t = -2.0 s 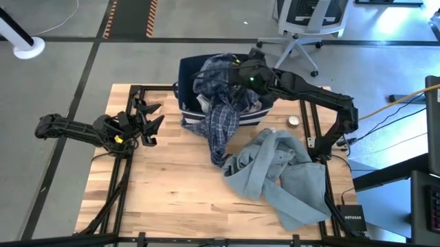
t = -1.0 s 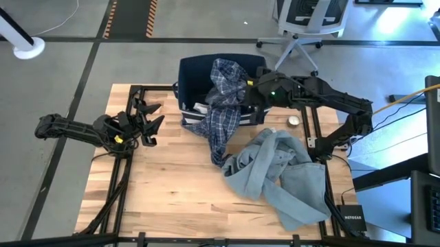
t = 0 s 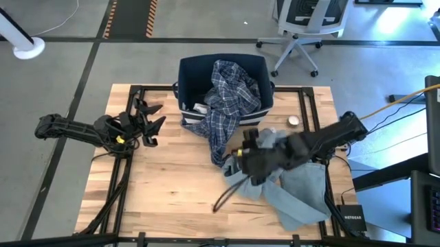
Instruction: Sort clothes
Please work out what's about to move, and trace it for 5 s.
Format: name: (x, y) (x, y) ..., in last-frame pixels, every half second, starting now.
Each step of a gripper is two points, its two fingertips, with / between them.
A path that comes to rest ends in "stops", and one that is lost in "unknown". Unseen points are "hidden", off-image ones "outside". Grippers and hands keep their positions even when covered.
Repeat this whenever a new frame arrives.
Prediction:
blue plaid shirt: (223, 108) (223, 108) (223, 108) (223, 108) (223, 108) (223, 107) (222, 105) (221, 99) stops
light blue jeans: (282, 176) (282, 176) (282, 176) (282, 176) (282, 176) (272, 175) (261, 174) (252, 174) stops
robot's right gripper: (238, 160)/(236, 148) (225, 171)/(226, 161) (220, 168)/(221, 159) (220, 159)/(223, 150) (218, 160)/(219, 155) (207, 158)/(207, 157) (206, 133)/(206, 133) (221, 74)/(221, 73) (223, 65)/(225, 60) (230, 75)/(235, 63) (226, 134)/(225, 123)

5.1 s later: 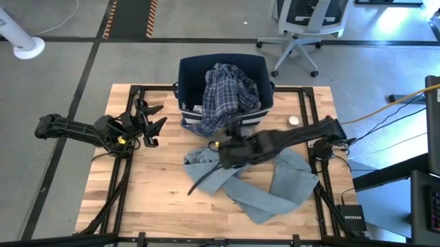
blue plaid shirt: (223, 99) (223, 99) (223, 99) (223, 98) (215, 101) (210, 93) (213, 89) (218, 93) (223, 95) (225, 96) (226, 97)
robot's right gripper: (226, 140)/(225, 129) (220, 144)/(223, 135) (215, 138)/(221, 131) (202, 137)/(207, 128) (194, 132)/(195, 128) (210, 68)/(211, 67) (231, 52)/(232, 50) (238, 83)/(240, 73) (240, 85)/(243, 74) (237, 100)/(239, 88) (242, 163)/(241, 153)

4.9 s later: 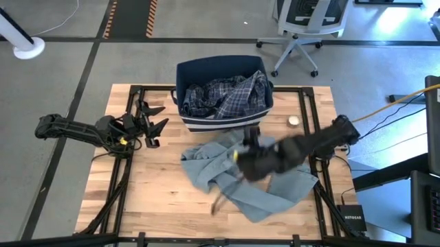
light blue jeans: (251, 173) (251, 173) (251, 173) (249, 173) (247, 173) (244, 173) (243, 174) (242, 176) stops
robot's left gripper: (165, 108)/(169, 118) (165, 108)/(169, 118) (167, 109)/(170, 120) (167, 109)/(170, 120) (170, 113)/(173, 124) (201, 121)/(202, 133) (212, 140)/(213, 150) (208, 157)/(208, 166) (209, 158)/(208, 167) (209, 157)/(209, 167) (213, 152)/(214, 160)
robot's right gripper: (241, 152)/(239, 141) (249, 179)/(249, 170) (247, 170)/(247, 161) (244, 164)/(244, 156) (238, 163)/(238, 163) (236, 163)/(236, 162) (234, 166)/(234, 165) (231, 171)/(231, 169) (229, 174)/(228, 166) (249, 191)/(246, 180) (266, 207)/(263, 196)

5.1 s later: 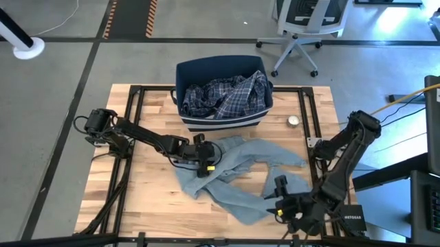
light blue jeans: (240, 178) (240, 178) (239, 176) (238, 175) (238, 174) (238, 172) (236, 172) (234, 174) (231, 175) (229, 139) (224, 64)
robot's left gripper: (213, 152)/(214, 160) (213, 154)/(214, 163) (213, 155)/(214, 164) (213, 158)/(214, 168) (216, 169)/(216, 178) (219, 175)/(218, 184) (219, 177)/(218, 186) (212, 164)/(211, 174) (195, 140)/(197, 151) (193, 137)/(196, 146) (191, 135)/(195, 144)
robot's right gripper: (267, 209)/(264, 198) (263, 217)/(260, 207) (251, 204)/(249, 196) (242, 198)/(239, 186) (237, 186)/(234, 176) (231, 180)/(227, 170) (228, 176)/(227, 173) (231, 183)/(230, 181) (234, 175)/(234, 173) (248, 126)/(248, 124) (253, 48)/(255, 45)

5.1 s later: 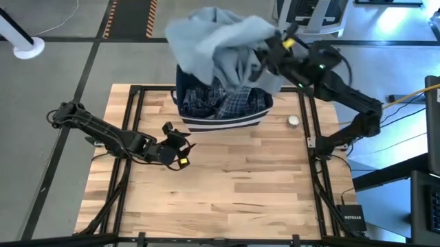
light blue jeans: (223, 49) (218, 69) (234, 82) (232, 87) (231, 87) (229, 89) stops
robot's left gripper: (191, 135)/(195, 144) (191, 134)/(195, 143) (190, 134)/(195, 143) (191, 137)/(195, 146) (191, 139)/(195, 148) (191, 139)/(195, 148) (191, 138)/(195, 147) (190, 138)/(194, 147) (179, 135)/(182, 145) (179, 143)/(179, 147) (173, 139)/(173, 139)
robot's right gripper: (249, 38)/(251, 35) (216, 54)/(217, 51) (237, 78)/(237, 75) (230, 93)/(229, 85) (245, 85)/(243, 74) (262, 75)/(262, 65) (229, 99)/(228, 90) (225, 86)/(225, 75) (244, 107)/(243, 96) (261, 134)/(261, 122) (267, 142)/(267, 136)

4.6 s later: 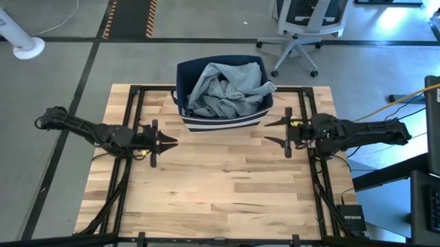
robot's left gripper: (178, 141)/(178, 145) (172, 139)/(172, 139) (169, 140)/(169, 141) (169, 145)/(169, 145) (169, 134)/(169, 134) stops
robot's right gripper: (263, 136)/(263, 125) (268, 144)/(267, 141) (269, 142)/(269, 140) stops

